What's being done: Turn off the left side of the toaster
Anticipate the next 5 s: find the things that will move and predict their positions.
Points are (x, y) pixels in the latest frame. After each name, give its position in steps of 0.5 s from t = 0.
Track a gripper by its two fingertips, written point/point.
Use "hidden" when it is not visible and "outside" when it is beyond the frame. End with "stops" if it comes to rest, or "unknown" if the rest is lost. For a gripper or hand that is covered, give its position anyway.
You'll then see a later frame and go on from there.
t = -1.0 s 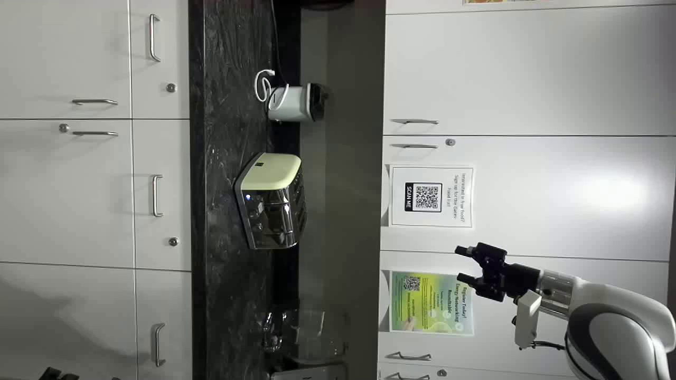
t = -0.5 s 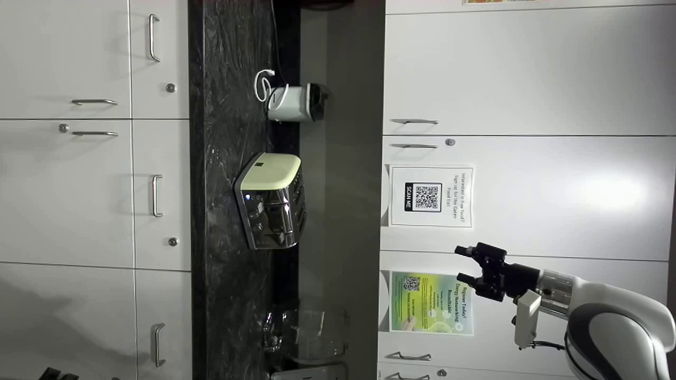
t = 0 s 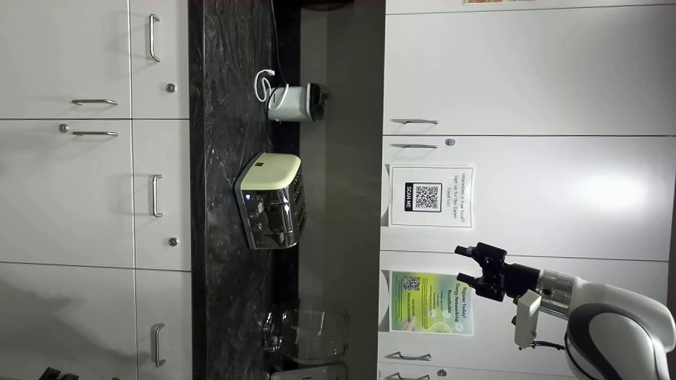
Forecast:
gripper: (459, 274)/(458, 250) (459, 274)/(458, 250) (437, 264)/(435, 240) (395, 259)/(392, 236) (391, 265)/(387, 242) (376, 263)/(371, 239) (330, 241)/(324, 217) (296, 242)/(290, 217) (289, 242)/(283, 217) (279, 241)/(273, 216) (257, 232)/(252, 207)

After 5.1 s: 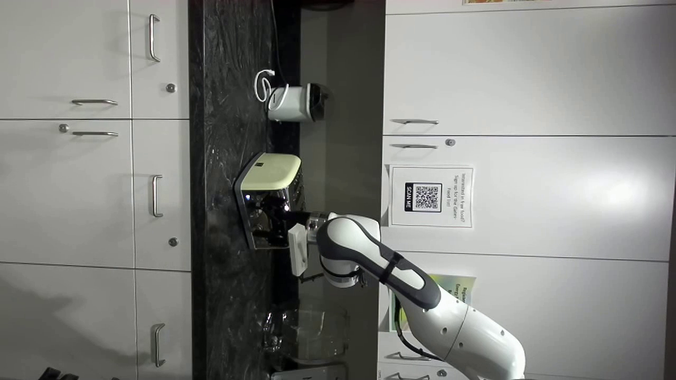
gripper: (254, 231)/(249, 206) (254, 229)/(249, 205) (247, 216)/(245, 205) (241, 203)/(241, 203) (240, 200)/(240, 199) (246, 196)/(246, 196) (247, 197)/(247, 197) (244, 200)/(244, 200) (247, 200)/(247, 200) (247, 200)/(247, 199) (247, 206)/(247, 205)

